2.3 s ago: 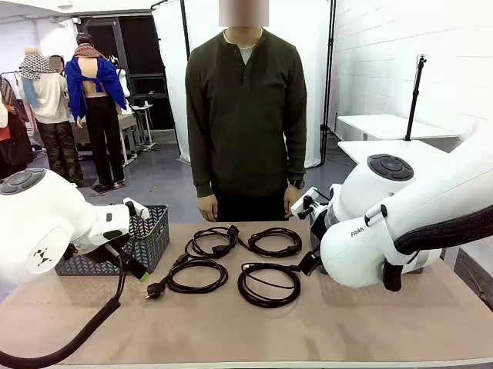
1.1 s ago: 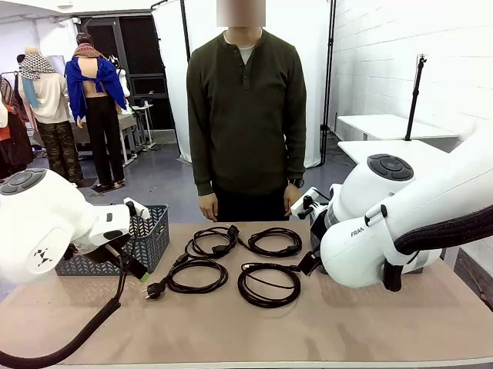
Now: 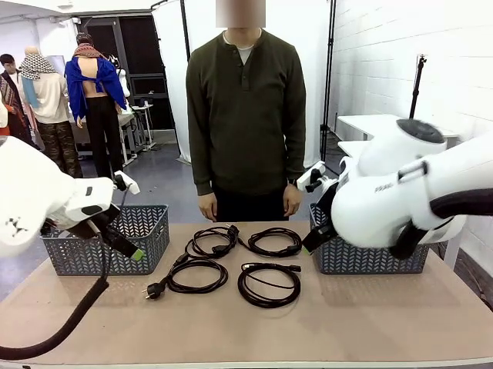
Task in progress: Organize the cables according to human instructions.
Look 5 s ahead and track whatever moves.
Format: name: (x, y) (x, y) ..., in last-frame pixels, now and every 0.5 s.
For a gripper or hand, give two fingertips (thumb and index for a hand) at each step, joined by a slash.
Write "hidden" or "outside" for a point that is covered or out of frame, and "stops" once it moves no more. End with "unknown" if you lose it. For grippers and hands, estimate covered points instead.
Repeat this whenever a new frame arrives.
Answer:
hand on the left: (215, 215)/(213, 221) (216, 215)/(213, 221) (216, 215)/(214, 221) (211, 214)/(209, 220) (208, 211)/(206, 218) (212, 207)/(211, 213) (214, 206)/(213, 211) (216, 205)/(215, 210) (207, 205)/(206, 211) stops
hand on the right: (286, 210)/(287, 217) (286, 209)/(287, 216) (291, 209)/(294, 216) (315, 202)/(327, 207) (334, 196)/(354, 199) (332, 198)/(354, 201) (333, 198)/(354, 201) (334, 198)/(354, 201) stops
robot's left gripper: (138, 256)/(119, 239) (114, 243)/(101, 227) (102, 237)/(93, 221) stops
robot's right gripper: (332, 233)/(308, 250) (346, 217)/(326, 233) (352, 214)/(334, 229) (352, 213)/(334, 229) (353, 213)/(335, 229) (353, 213)/(335, 229) (353, 213)/(335, 229) (353, 213)/(335, 229) (332, 214)/(315, 233) (314, 218)/(301, 238) (298, 227)/(287, 247)

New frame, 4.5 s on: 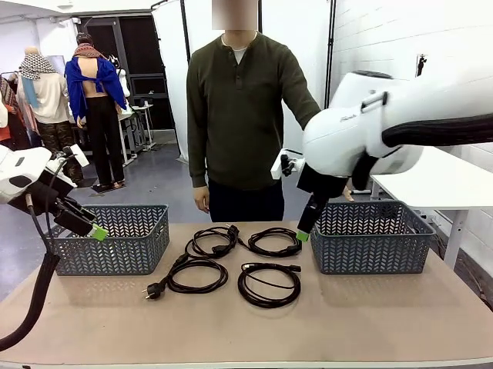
robot's right gripper: (314, 218)/(301, 238) (298, 227)/(287, 247) (297, 226)/(286, 245) (297, 226)/(286, 245) (286, 233)/(277, 252) (282, 246)/(275, 266) (275, 251)/(270, 270) (276, 257)/(272, 277) (275, 259)/(272, 279) (276, 261)/(272, 281) (275, 263)/(272, 282)

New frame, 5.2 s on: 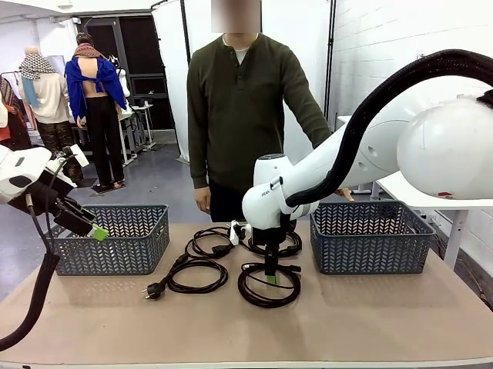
coiled black cable: (270, 285) (269, 287) (269, 291) (270, 286) (294, 254) (333, 228) (343, 221) (345, 220) (355, 215) (365, 212) (363, 214)
hand on the right: (336, 194)/(354, 201) (336, 194)/(354, 201) (336, 194)/(354, 201) (330, 193)/(346, 200) (306, 193)/(311, 200) (282, 197)/(282, 203) (277, 199)/(279, 205) stops
robot's right gripper: (275, 264)/(272, 282) (274, 268)/(272, 277) (273, 271)/(273, 273) (271, 266)/(270, 268) (295, 233)/(295, 235) (333, 209)/(333, 211) (339, 203)/(340, 205) (339, 203)/(340, 204) (348, 195)/(349, 197) (357, 196)/(358, 198) (353, 196)/(354, 198)

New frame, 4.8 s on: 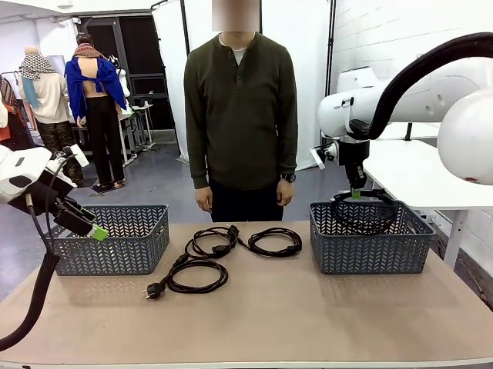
coiled black cable: (364, 212) (360, 218) (356, 226) (353, 247) (353, 251) stops
robot's right gripper: (355, 195)/(356, 197) (351, 199)/(352, 200) (348, 203)/(349, 205) (348, 205)/(350, 208) (344, 196)/(350, 205) (344, 192)/(350, 204) (344, 192)/(350, 203) (337, 179)/(335, 190) (324, 187)/(319, 200) (311, 208)/(304, 225) (307, 215)/(299, 233)

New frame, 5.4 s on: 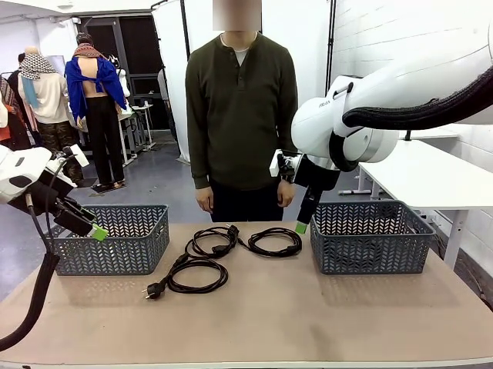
hand on the left: (212, 208)/(211, 213) (212, 208)/(212, 213) (201, 207)/(196, 214) (172, 204)/(157, 211) (156, 200)/(135, 205) (157, 201)/(135, 205) (158, 201)/(135, 204) (160, 199)/(135, 204) stops
hand on the right: (279, 201)/(280, 207) (279, 201)/(280, 206) (280, 201)/(281, 206) (282, 201)/(283, 206) (290, 199)/(291, 205) (302, 199)/(303, 205) (302, 199)/(304, 205) (291, 201)/(292, 207) (278, 202)/(279, 208) stops
robot's left gripper: (103, 236)/(93, 220) (103, 236)/(93, 220) (103, 236)/(93, 220) (103, 236)/(93, 220) (103, 236)/(93, 220) (103, 236)/(93, 220) (103, 236)/(93, 220) (106, 238)/(96, 221) (141, 240)/(124, 228) (167, 241)/(144, 232) (168, 239)/(145, 230)

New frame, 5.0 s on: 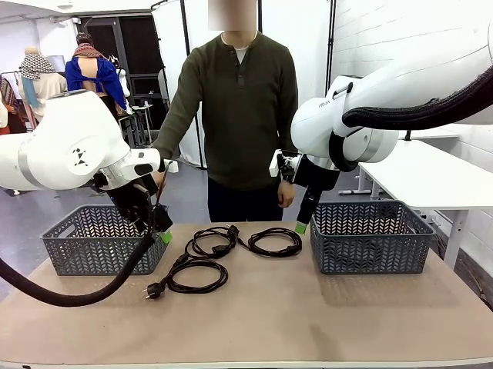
robot's left gripper: (168, 239)/(145, 230) (173, 242)/(149, 234) (183, 249)/(155, 244) (189, 260)/(161, 256) (190, 267)/(161, 262) (191, 267)/(162, 262) (192, 268)/(163, 263) (196, 272)/(167, 266) (194, 270)/(171, 265) (187, 269)/(168, 265) (186, 276)/(167, 272)

